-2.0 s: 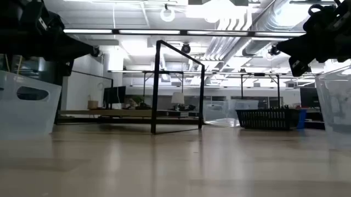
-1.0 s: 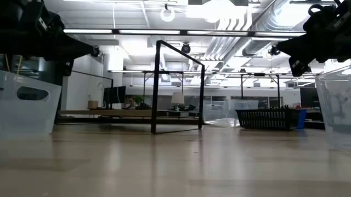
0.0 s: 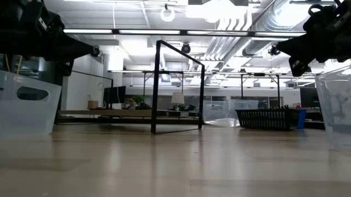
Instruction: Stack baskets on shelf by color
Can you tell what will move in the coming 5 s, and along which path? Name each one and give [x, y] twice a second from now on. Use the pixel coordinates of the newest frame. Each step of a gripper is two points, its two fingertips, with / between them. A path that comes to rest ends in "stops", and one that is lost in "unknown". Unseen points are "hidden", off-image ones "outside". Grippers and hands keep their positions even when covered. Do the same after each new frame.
robot's right gripper: [278, 47]/[278, 47] [278, 47]/[278, 47] [278, 47]/[278, 47] [278, 47]/[278, 47] [278, 47]/[278, 47] [278, 47]/[278, 47] [278, 47]/[278, 47] [278, 47]/[278, 47] [276, 26]/[276, 26] [257, 46]/[260, 50] [287, 99]/[309, 100]

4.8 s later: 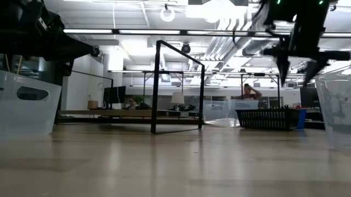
black slotted basket: [267, 119] [267, 119] [267, 119] [275, 102] [223, 24] [166, 26] [152, 68] [154, 87] [156, 94] [157, 96] [157, 98]
robot's right gripper: [284, 89]/[303, 90] [286, 110]/[306, 111] [294, 121]/[301, 122] [296, 98]/[296, 98] [236, 19]/[236, 19] [170, 32]/[170, 32] [162, 80]/[162, 80] [168, 92]/[168, 92] [171, 93]/[171, 93] [170, 93]/[171, 93] [166, 92]/[173, 94]

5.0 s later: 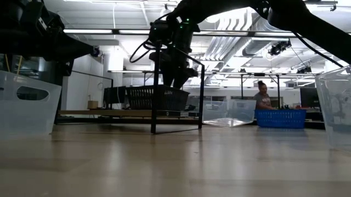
robot's right gripper: [166, 92]/[173, 94] [142, 74]/[145, 76] [147, 93]/[147, 93] [154, 95]/[154, 95] [141, 84]/[141, 84] [127, 78]/[127, 78] [121, 85]/[121, 85] [124, 88]/[124, 88] [124, 88]/[124, 88] [146, 60]/[146, 60] [181, 41]/[181, 41]

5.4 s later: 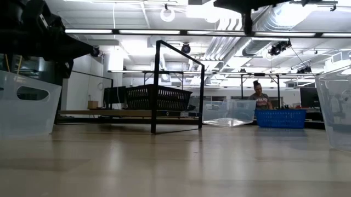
black slotted basket: hidden hidden hidden hidden hidden hidden hidden [1, 94] [37, 84] [98, 68] [147, 57]
robot's left gripper: [93, 49]/[93, 49] [101, 19]/[99, 12] outside outside outside outside outside outside outside outside [157, 45]/[157, 45]
robot's right gripper: [214, 3]/[214, 3] outside outside outside outside outside outside outside stops

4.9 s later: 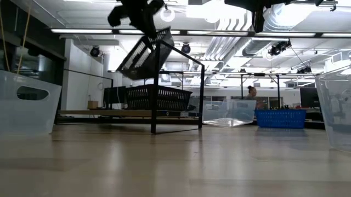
black slotted basket: [146, 55] [147, 66] [148, 71] [151, 86] [153, 94] stops
robot's left gripper: [155, 40]/[155, 40] [161, 54]/[161, 54] [162, 54]/[161, 54] [166, 50]/[159, 52] [147, 54]/[145, 54] [122, 86]/[122, 86] [118, 91]/[118, 91] [120, 90]/[120, 90] [120, 89]/[120, 89] [128, 50]/[128, 50] outside
robot's right gripper: [224, 0]/[224, 0] [225, 6]/[225, 6] [225, 6]/[225, 6] [225, 6]/[225, 6] [225, 6]/[225, 6] [226, 10]/[226, 10] stops

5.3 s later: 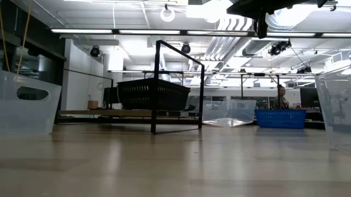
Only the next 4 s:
clear plastic bin: [343, 107] [343, 107] [343, 107] [343, 107] [343, 107] [343, 107] [343, 107] [326, 105] [297, 103]
robot's right gripper: [226, 11]/[226, 11] [226, 9]/[226, 9] outside outside/[273, 10] outside outside outside outside outside

